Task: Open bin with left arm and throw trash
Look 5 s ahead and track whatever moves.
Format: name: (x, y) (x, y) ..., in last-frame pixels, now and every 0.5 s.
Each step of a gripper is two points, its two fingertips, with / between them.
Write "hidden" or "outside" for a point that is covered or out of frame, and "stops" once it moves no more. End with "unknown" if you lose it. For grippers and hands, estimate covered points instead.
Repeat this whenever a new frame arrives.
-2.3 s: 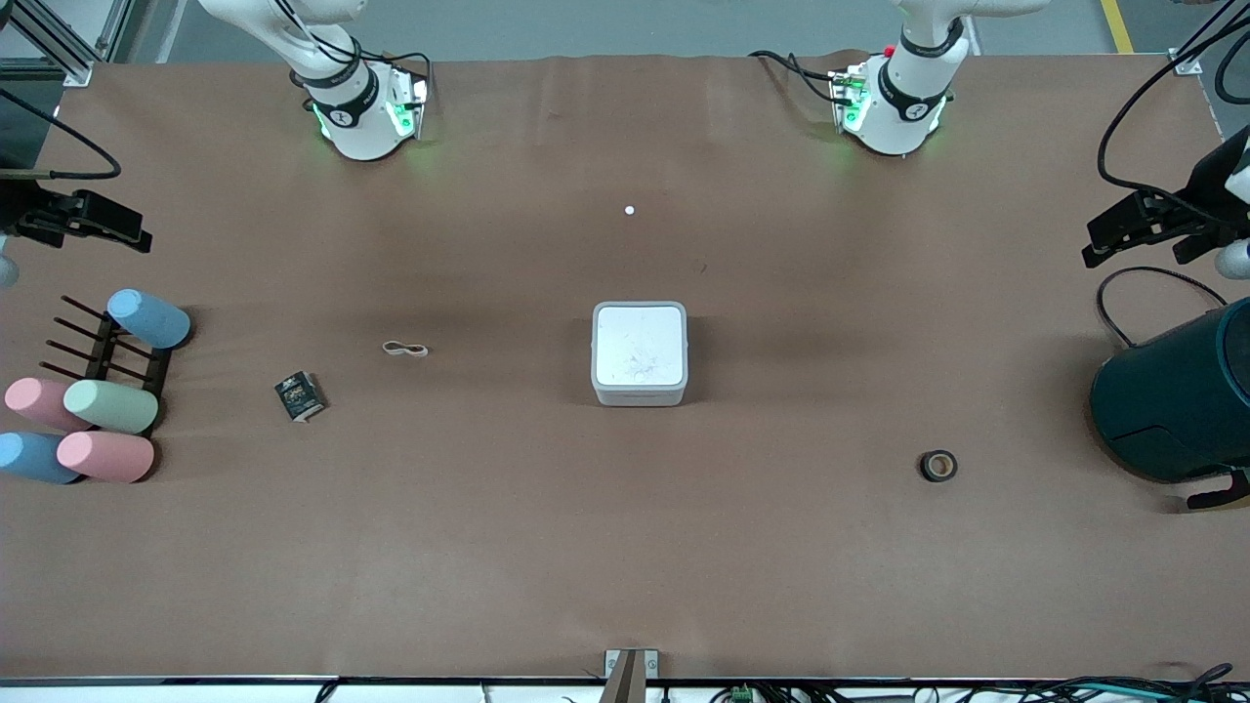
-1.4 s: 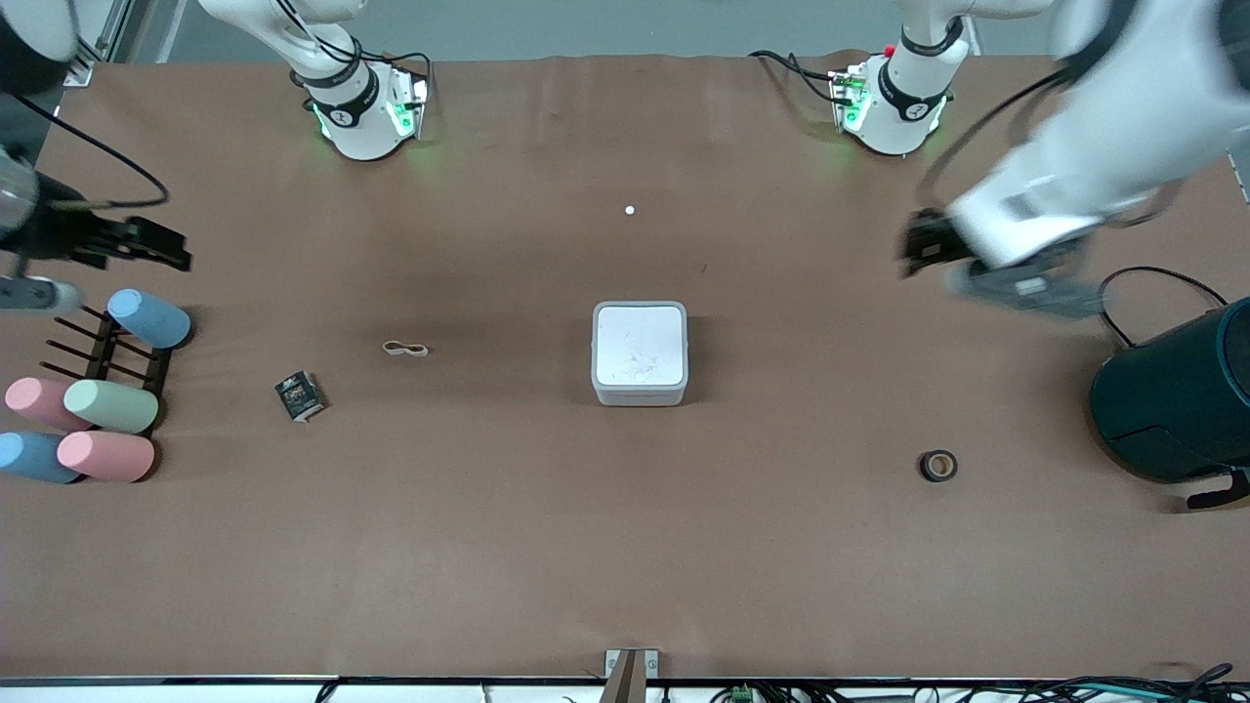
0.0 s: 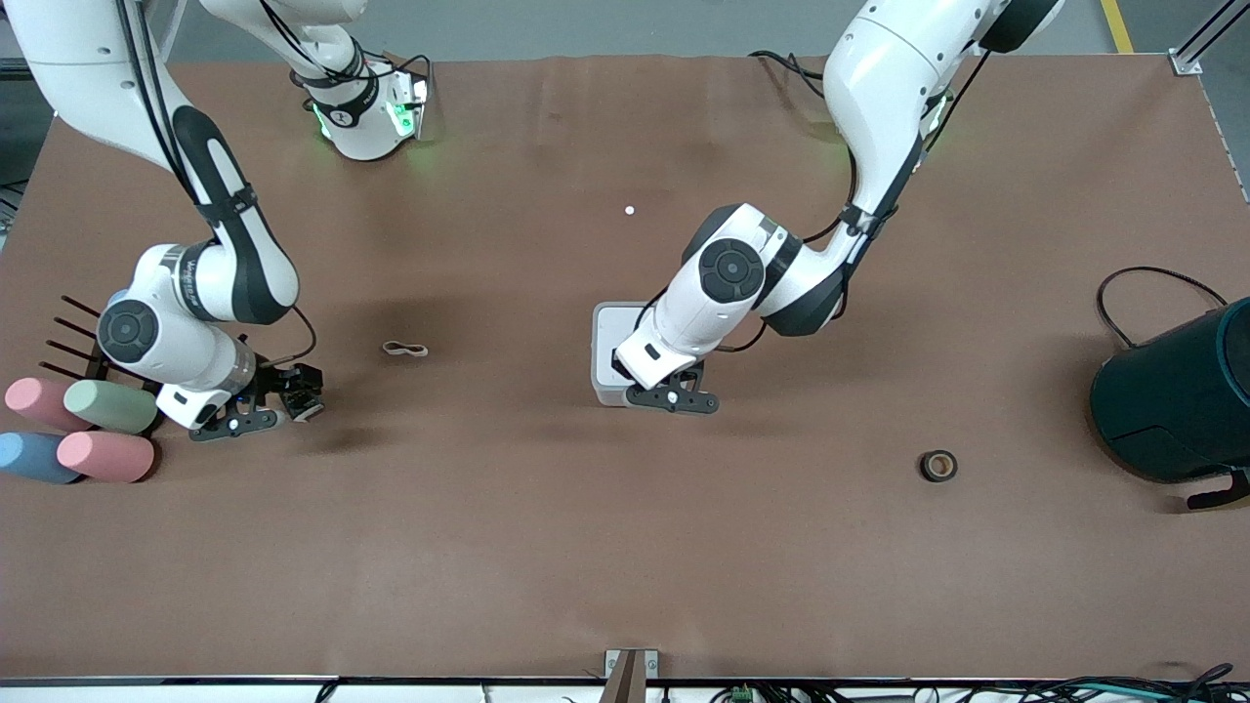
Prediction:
small black packet: (299, 396) (299, 396) (295, 382) (305, 368) (454, 363) (585, 358) (632, 346) (637, 348) (635, 353) stops
dark tape roll: (937, 465) (937, 465) (937, 465) (937, 465) (937, 465) (937, 465) (925, 461) (865, 445) hidden hidden hidden
robot's left gripper: (637, 384)/(637, 384) (655, 385)/(655, 385) (797, 413)/(812, 416) (915, 447)/(967, 467) (917, 452)/(968, 474) (918, 457)/(955, 474) (918, 464)/(943, 475) (864, 446)/(891, 454) (749, 401)/(777, 404) (665, 363)/(693, 362) (654, 358)/(679, 358)
robot's right gripper: (261, 401)/(313, 390) (275, 412)/(325, 400) (285, 397)/(311, 391) (294, 373)/(314, 373) (447, 360)/(468, 366) (588, 370)/(606, 374) (617, 348)/(635, 350) (601, 345)/(646, 353) (550, 354)/(603, 369) (423, 367)/(472, 393) (393, 341)/(437, 370)

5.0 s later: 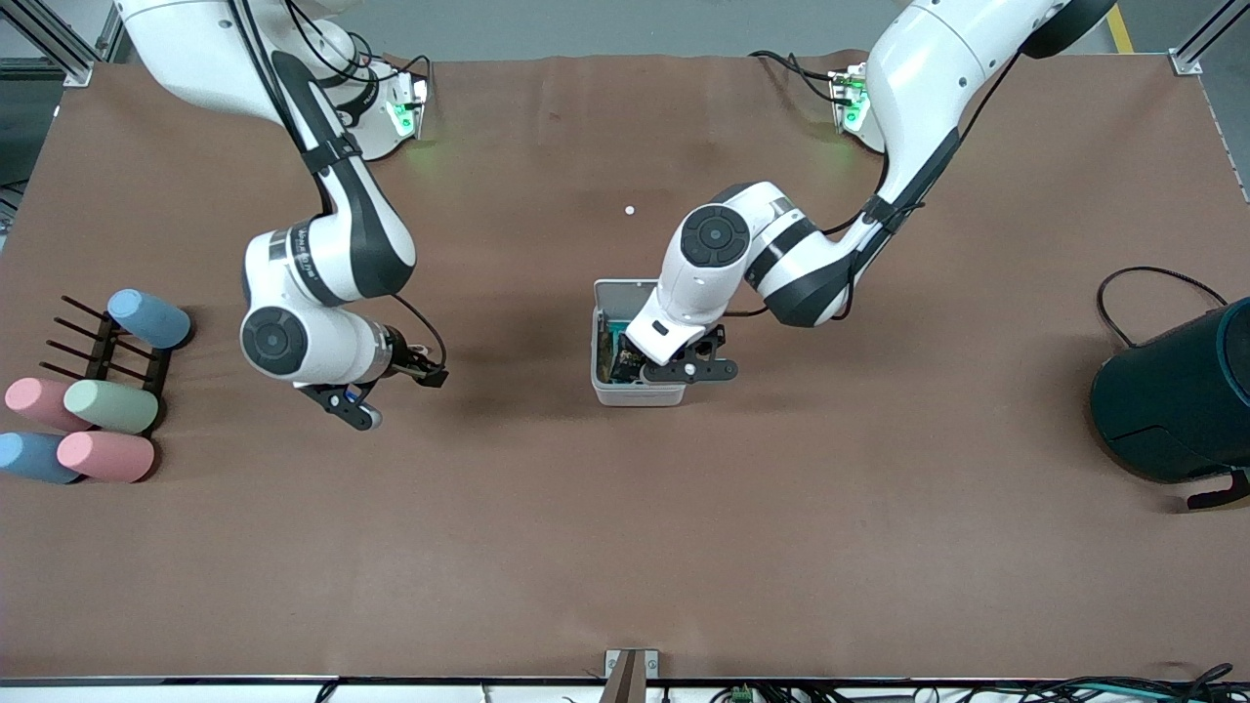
small white looped strip: (406, 350) (406, 350) (406, 350) (411, 350) (457, 356) (503, 362) (548, 367) (594, 365) (639, 363) stops
robot's left gripper: (654, 358)/(679, 358) (650, 355)/(704, 352) (740, 367)/(804, 354) (899, 350)/(973, 340) (1074, 258)/(1159, 256) (1081, 250)/(1168, 249) stops
robot's right gripper: (393, 341)/(437, 370) (401, 319)/(431, 356) (399, 315)/(419, 358) (396, 332)/(406, 369) (403, 353)/(403, 356) (438, 389)/(438, 392) (567, 364)/(569, 366) (633, 367)/(635, 370) (642, 363)/(644, 365) (642, 353)/(644, 355) (631, 348)/(644, 361)

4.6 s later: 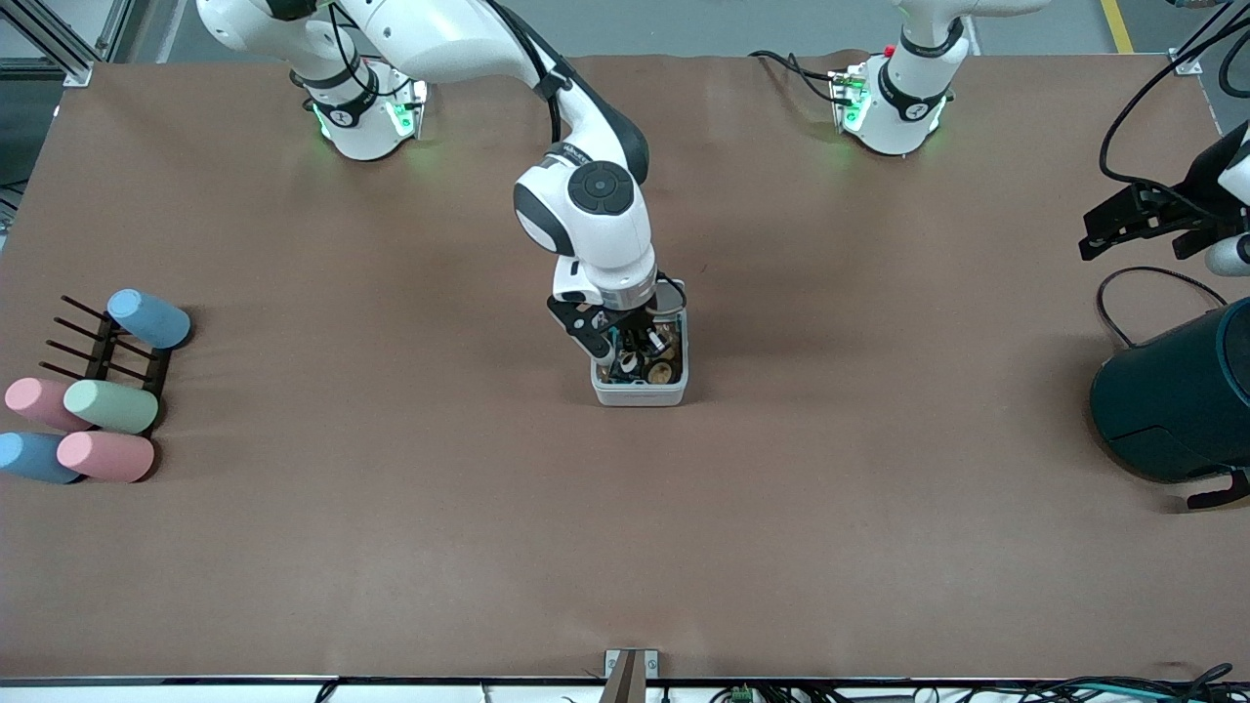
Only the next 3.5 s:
robot's right gripper: (640, 352)/(643, 354) (630, 347)/(645, 362) (624, 341)/(648, 366) (614, 350)/(637, 377) (465, 333)/(488, 367) (225, 271)/(267, 295) (89, 220)/(144, 227) (71, 215)/(152, 216)

